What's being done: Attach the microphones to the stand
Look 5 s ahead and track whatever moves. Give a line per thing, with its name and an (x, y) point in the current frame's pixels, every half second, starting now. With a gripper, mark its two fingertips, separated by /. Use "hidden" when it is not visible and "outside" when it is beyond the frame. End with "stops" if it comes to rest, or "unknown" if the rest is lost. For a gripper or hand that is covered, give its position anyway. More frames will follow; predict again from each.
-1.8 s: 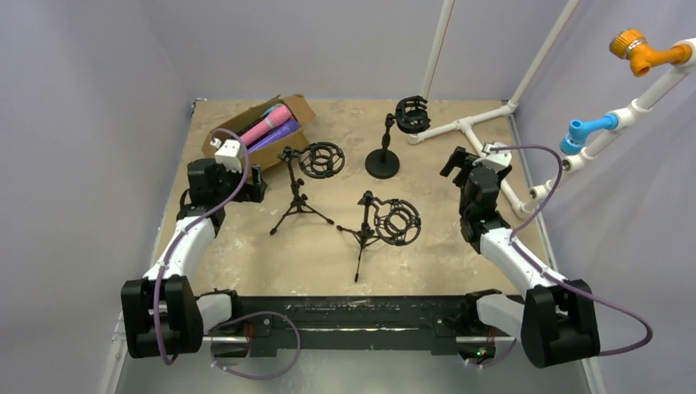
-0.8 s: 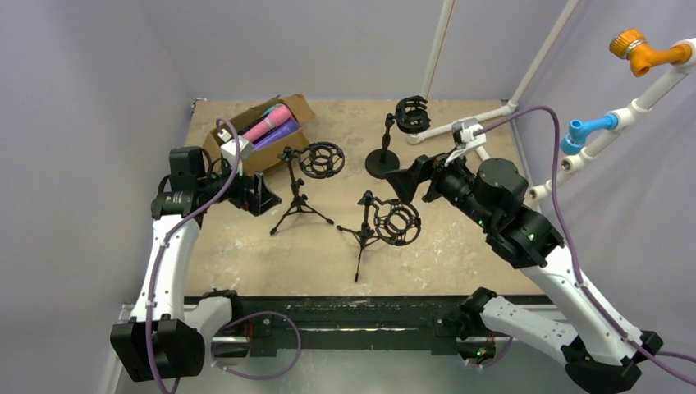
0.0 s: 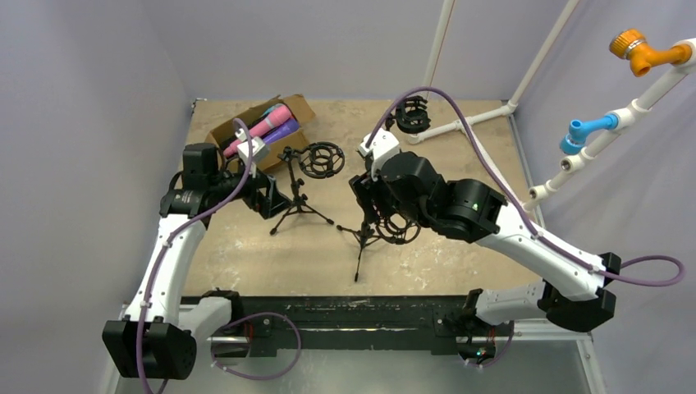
black tripod microphone stand: (382, 225) (381, 224) (444, 181) (453, 171) (460, 165) stops
black tripod microphone stand: (308, 182) (308, 182) (308, 182) (308, 182) (308, 182) (308, 182) (308, 182) (308, 182) (313, 158) (334, 135) (340, 127)
robot's left gripper: (275, 182)/(293, 202) (279, 166)/(298, 189) (280, 157)/(300, 179) (279, 160)/(300, 182) (263, 169)/(284, 194) (235, 168)/(261, 187) (233, 173)/(258, 190) (233, 172)/(258, 190) (231, 161)/(255, 176) (232, 154)/(253, 168) (238, 159)/(244, 163)
robot's right gripper: (360, 198)/(383, 181) (361, 199)/(372, 189) (430, 143)/(445, 140) (454, 128)/(469, 129) (430, 101)/(471, 102) (312, 159)/(346, 136) (313, 156)/(338, 138) (323, 150)/(337, 140) (337, 132)/(337, 132) (355, 107)/(355, 107) (347, 103)/(358, 98)

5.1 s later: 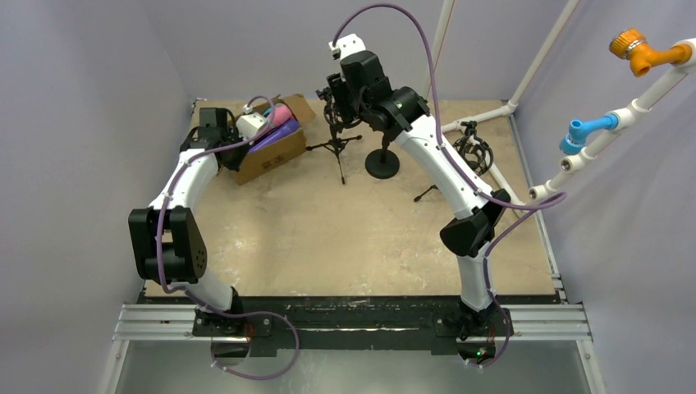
open cardboard box: (262, 137) (249, 166) (246, 192) (248, 199) (246, 199) (246, 199) (252, 206) (255, 211) stops
pink microphone: (263, 130) (249, 155) (246, 182) (251, 196) (251, 196) (251, 196) (255, 205) (258, 210) (260, 210) (265, 210) (285, 209)
black microphone with silver head: hidden hidden hidden (239, 193) (239, 193) (239, 193) (242, 201) (246, 205) stops
purple microphone: (271, 138) (261, 164) (260, 188) (261, 201) (261, 201) (260, 202) (268, 210) (273, 212) stops
teal microphone: (251, 124) (237, 152) (234, 179) (234, 188) (234, 188) (234, 188) (237, 198) (237, 205) stops
robot's left gripper: (240, 161)/(241, 161) (235, 192)/(236, 193) (239, 221)/(240, 221) (231, 189)/(243, 199) (210, 194)/(224, 201) (212, 194)/(219, 196) (221, 207)/(222, 207) (226, 218)/(226, 218) (230, 218)/(231, 218) (228, 218)/(229, 218) (224, 216)/(225, 217)
robot's right gripper: (344, 103)/(364, 95) (338, 105)/(367, 94) (348, 91)/(380, 82) (333, 96)/(367, 86) (293, 187)/(318, 177) (263, 202)/(286, 197) (245, 198)/(266, 197) (251, 205)/(271, 204) (250, 201)/(270, 201) (253, 200)/(264, 200) (260, 192)/(270, 191)

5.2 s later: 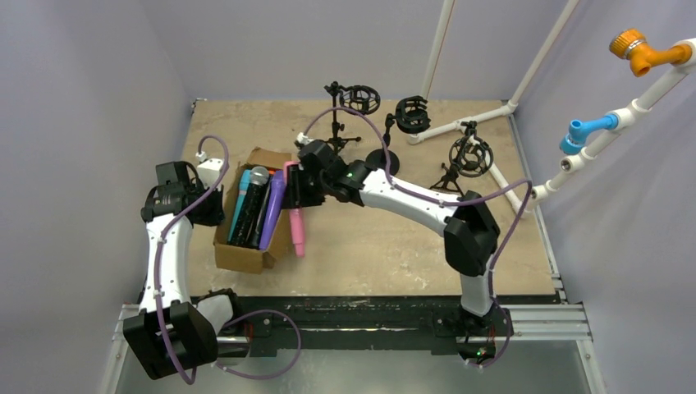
pink microphone: (295, 209) (329, 223) (322, 234) (323, 234) (332, 234) (340, 234) (347, 235) (354, 236) (351, 239) (325, 246) (304, 255)
black microphone with silver head: (249, 207) (244, 209) (242, 210) (244, 210) (247, 211) (248, 211) (292, 214) (370, 218) (366, 234) (342, 238) (321, 241)
robot's right gripper: (285, 204)/(296, 203) (325, 229)/(335, 228) (312, 225)/(333, 226) (264, 188)/(283, 187) (245, 214)/(263, 213) (242, 212)/(252, 212) (261, 194)/(271, 194) (367, 214)/(377, 215) (362, 232)/(373, 232) (336, 235)/(347, 236) (310, 239)/(338, 238)

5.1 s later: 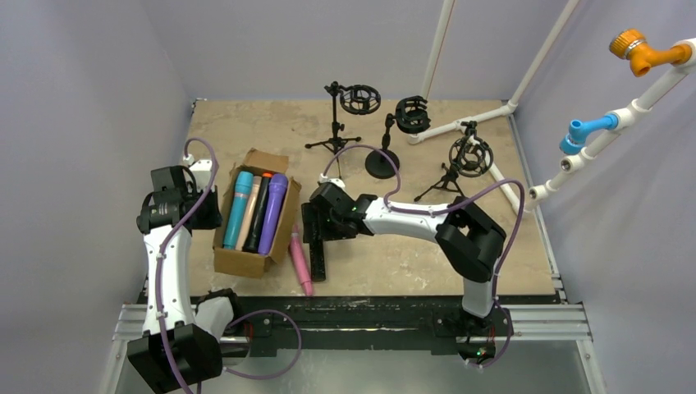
pink microphone: (298, 257) (290, 256) (305, 233) (303, 227) (295, 230) stops
black microphone with silver head: (315, 242) (306, 244) (320, 238) (318, 236) (310, 237) (307, 237) (308, 229) (305, 218) stops
purple microphone: (272, 213) (269, 213) (267, 213) (265, 213) (261, 213) (259, 212) (261, 213) (263, 214) (265, 217) (266, 223) (267, 228)
black microphone with orange end: (259, 212) (256, 213) (254, 213) (252, 213) (248, 214) (247, 214) (248, 214) (250, 215) (251, 217) (252, 221) (253, 225)
teal microphone: (238, 210) (234, 211) (232, 211) (231, 212) (228, 214) (228, 214) (228, 215) (229, 216) stops
peach microphone: (248, 213) (245, 213) (243, 214) (241, 215) (239, 216) (238, 217) (239, 217) (240, 217) (240, 219) (240, 222) (241, 225)
robot's left gripper: (220, 219)/(222, 219) (217, 220)/(218, 220) (215, 222)/(216, 222) (214, 222)/(215, 222) (205, 221)/(226, 222) (214, 214)/(216, 214) (216, 215)/(217, 215) stops
robot's right gripper: (305, 240)/(334, 237) (287, 251)/(316, 242) (300, 229)/(327, 224) (295, 210)/(325, 207) (304, 216)/(333, 213) (302, 237)/(326, 233) (302, 238)/(313, 236) (294, 212)/(316, 212) (276, 195)/(298, 195) (257, 200)/(277, 199) (259, 207)/(279, 205)

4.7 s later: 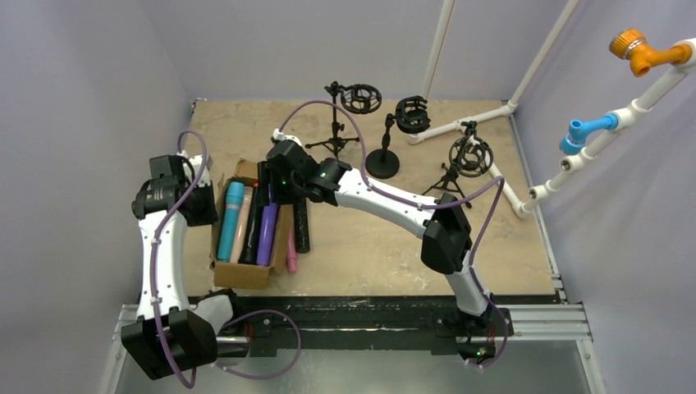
purple microphone: (268, 225) (266, 230) (264, 231) (260, 228) (276, 223) (307, 217) (329, 216) (328, 220) (322, 221) stops
robot's right gripper: (258, 201)/(278, 199) (259, 215)/(279, 212) (255, 218)/(275, 216) (254, 215)/(266, 215) (257, 190)/(267, 191) (312, 186)/(322, 187) (323, 197)/(334, 198) (317, 207)/(336, 207) (277, 198)/(299, 195) (243, 218)/(263, 213) (237, 226)/(254, 222)

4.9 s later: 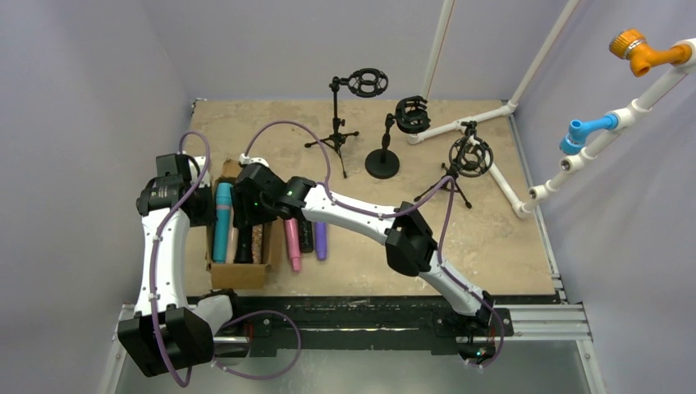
black microphone with orange end: (245, 222) (244, 221) (257, 215) (333, 211) (381, 224) (398, 226) stops
robot's right gripper: (236, 224)/(253, 220) (239, 226)/(248, 224) (237, 208)/(247, 206) (337, 212)/(347, 212) (385, 221)/(396, 221) (390, 220)/(409, 219) (378, 223)/(399, 221) (392, 232)/(406, 231) (302, 212)/(322, 207) (238, 223)/(263, 213) (235, 230)/(257, 220)

